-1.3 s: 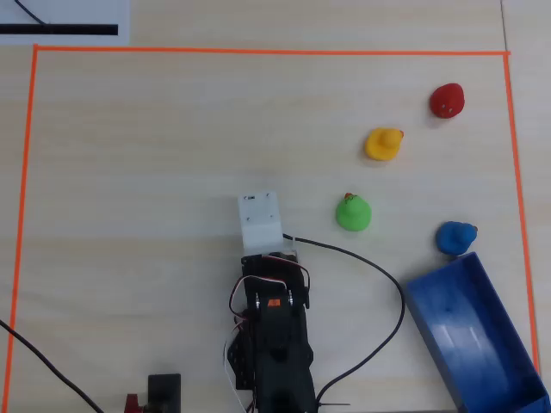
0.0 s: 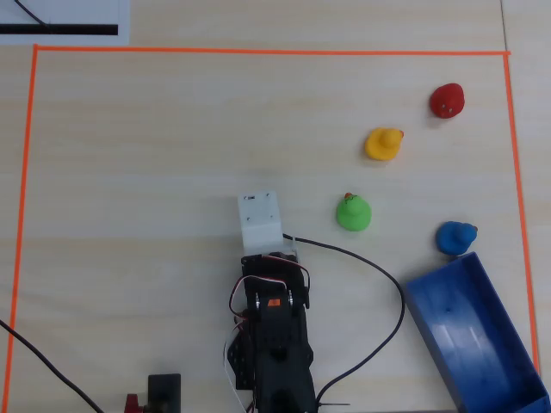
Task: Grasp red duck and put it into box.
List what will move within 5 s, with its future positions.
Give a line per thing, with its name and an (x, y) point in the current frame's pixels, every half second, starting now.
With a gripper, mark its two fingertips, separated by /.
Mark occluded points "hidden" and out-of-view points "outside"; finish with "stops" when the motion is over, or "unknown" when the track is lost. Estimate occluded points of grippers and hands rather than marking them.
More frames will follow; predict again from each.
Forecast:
gripper: (269, 257)/(265, 257) (269, 257)/(265, 257) (269, 257)/(265, 257) (269, 257)/(265, 257) (269, 257)/(265, 257) (269, 257)/(265, 257) (269, 257)/(265, 257) (269, 256)/(259, 258) (284, 191)/(284, 191) (372, 123)/(366, 119) (440, 102)/(424, 88)

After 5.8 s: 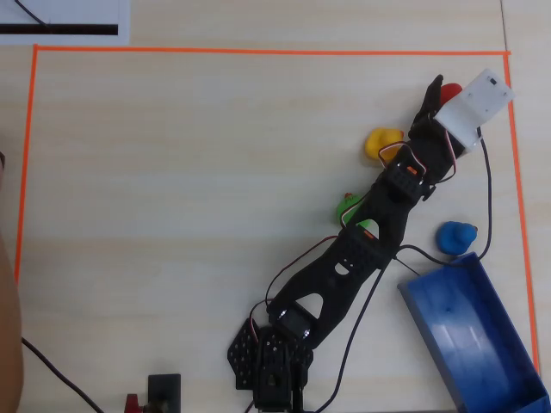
red rubber duck: (447, 101) (447, 101) (447, 101) (447, 100) (449, 99) (461, 114) hidden hidden hidden (448, 317) hidden
gripper: (471, 99)/(449, 77) (466, 97)/(444, 75) (468, 113)/(448, 90) (463, 113)/(444, 91) (456, 104)/(452, 100) (471, 121)/(468, 116) (508, 264)/(507, 258) (467, 316)/(466, 309) (477, 324)/(476, 318) (466, 332)/(462, 312) (464, 258)/(464, 258)

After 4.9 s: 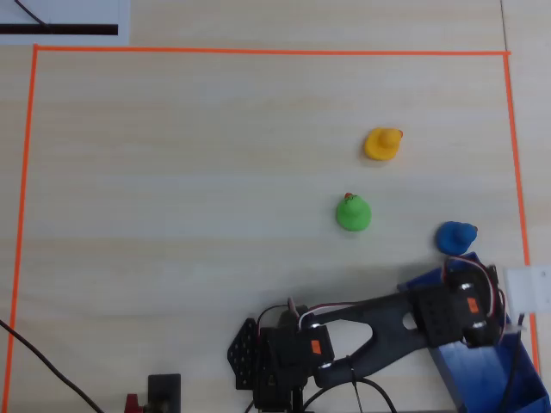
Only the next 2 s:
gripper: (478, 296)/(478, 295) (293, 223)/(293, 223) (269, 253)/(269, 253) stops

